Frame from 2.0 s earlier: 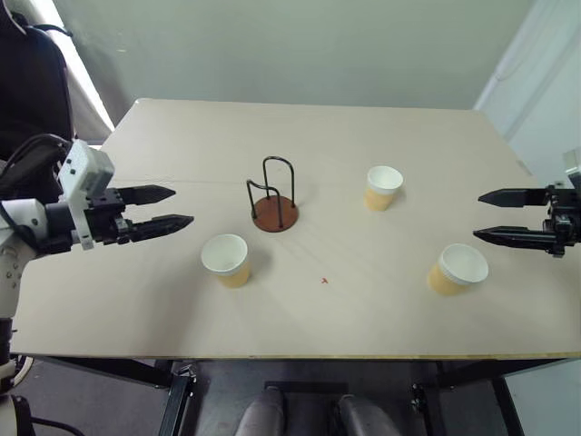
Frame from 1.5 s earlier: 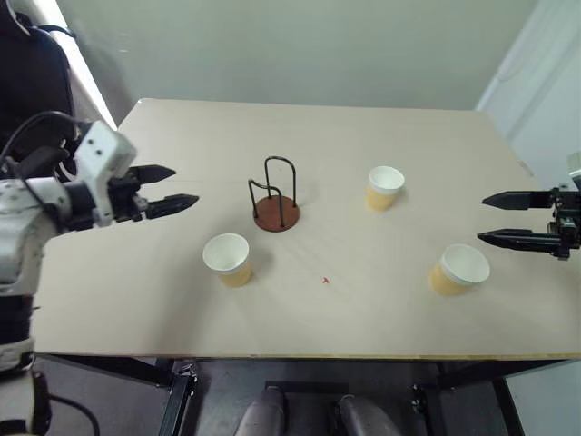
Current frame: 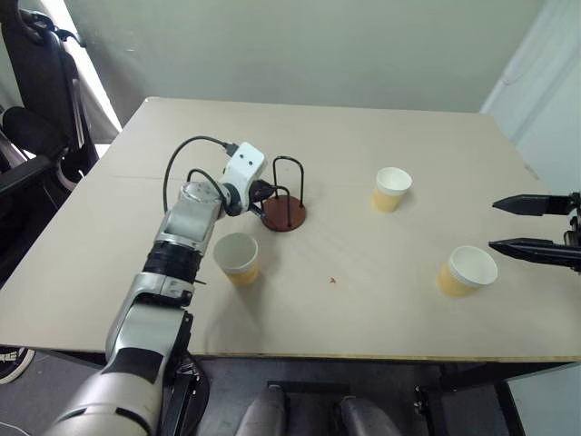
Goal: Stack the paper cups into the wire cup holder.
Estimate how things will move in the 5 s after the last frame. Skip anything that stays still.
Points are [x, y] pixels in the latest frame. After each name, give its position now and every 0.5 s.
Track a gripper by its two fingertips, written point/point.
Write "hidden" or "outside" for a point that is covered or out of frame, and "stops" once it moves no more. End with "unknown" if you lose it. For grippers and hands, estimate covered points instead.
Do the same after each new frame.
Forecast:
wire cup holder with wooden base: [281, 197] [317, 188] [342, 267] [340, 280] [337, 280] [337, 280] [334, 279] [331, 279] [327, 279] [322, 279] [319, 278]
yellow paper cup: [466, 272] [468, 272] [468, 270] [468, 268] [468, 268] [468, 268] [464, 267] [456, 252] [445, 228] [347, 213] [341, 236]
yellow paper cup: [237, 259] [240, 261] [240, 261] [240, 261] [240, 261] [240, 261] [236, 260] [232, 260] [228, 262] [223, 261] [219, 261]
yellow paper cup: [391, 189] [394, 189] [392, 189] [392, 189] [392, 189] [392, 189] [389, 187] [385, 185] [379, 183] [377, 183] [373, 183]
left gripper: [274, 187]/[275, 190] [308, 173]/[309, 175] [342, 240]/[341, 244] [341, 251]/[338, 265] [333, 242]/[326, 278] [300, 199]/[295, 244] [239, 194]/[238, 245] [216, 196]/[219, 250] [206, 199]/[212, 252] [209, 207]/[214, 260] [210, 220]/[215, 272]
right gripper: [492, 205]/[488, 243] [491, 201]/[486, 238] [492, 203]/[486, 241] [493, 207]/[486, 245] [493, 207]/[486, 244] [491, 230]/[484, 266] [472, 251]/[466, 285] [463, 248]/[451, 275] [463, 228]/[439, 243] [368, 212]/[348, 237] [365, 225]/[352, 252]

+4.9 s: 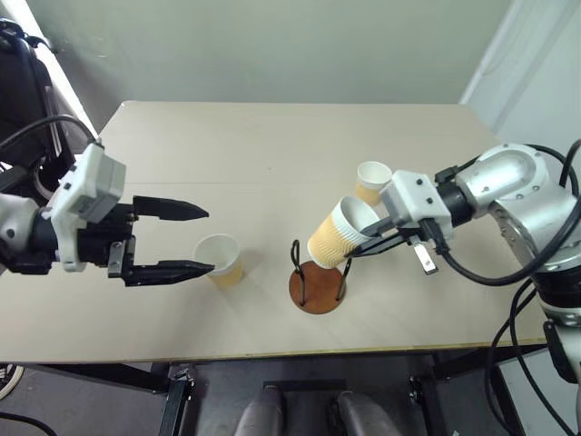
yellow paper cup: [343, 233] [330, 252] [317, 272] [317, 272] [323, 271] [324, 271] [325, 271] [330, 271] [329, 271] [321, 271] [317, 271]
yellow paper cup: [220, 261] [219, 261] [218, 262] [219, 263] [244, 237] [298, 232] [329, 237] [330, 243] [329, 264] [322, 265] [318, 263]
left gripper: [210, 214]/[215, 267] [212, 240]/[215, 290] [215, 266]/[214, 313] [227, 272]/[228, 293] [245, 243]/[247, 251] [296, 238]/[297, 246] [324, 243]/[323, 253] [329, 242]/[321, 258] [328, 221]/[300, 265] [257, 227]/[256, 274] [242, 228]/[251, 277]
right gripper: [360, 232]/[344, 256] [386, 197]/[385, 238] [413, 163]/[427, 219] [423, 169]/[432, 227] [434, 174]/[449, 237] [440, 179]/[448, 243] [444, 185]/[446, 250] [443, 188]/[444, 252] [425, 182]/[422, 238] [375, 166]/[364, 199] [373, 180]/[362, 212]

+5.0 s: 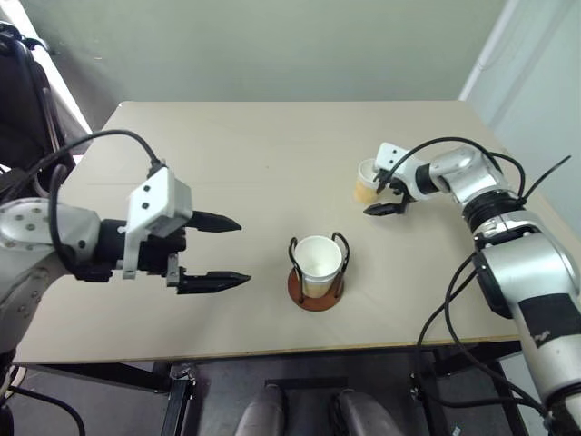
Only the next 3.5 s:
yellow paper cup: [318, 263] [318, 263] [318, 263] [313, 264] [309, 265] [309, 265] [309, 265] [306, 270]
yellow paper cup: [372, 181] [373, 183] [368, 188] [346, 205] [324, 221] [320, 232] [310, 255] [306, 264]
left gripper: [242, 228]/[251, 277] [241, 229]/[251, 279] [239, 226]/[250, 277] [184, 204]/[198, 258] [143, 192]/[159, 251] [146, 204]/[163, 263] [156, 203]/[170, 264] [170, 195]/[179, 247]
right gripper: [373, 180]/[362, 212] [370, 182]/[361, 206] [368, 188]/[361, 197] [359, 202]/[351, 218] [345, 216]/[336, 238] [336, 230]/[328, 249] [319, 219]/[336, 264] [450, 192]/[456, 236]

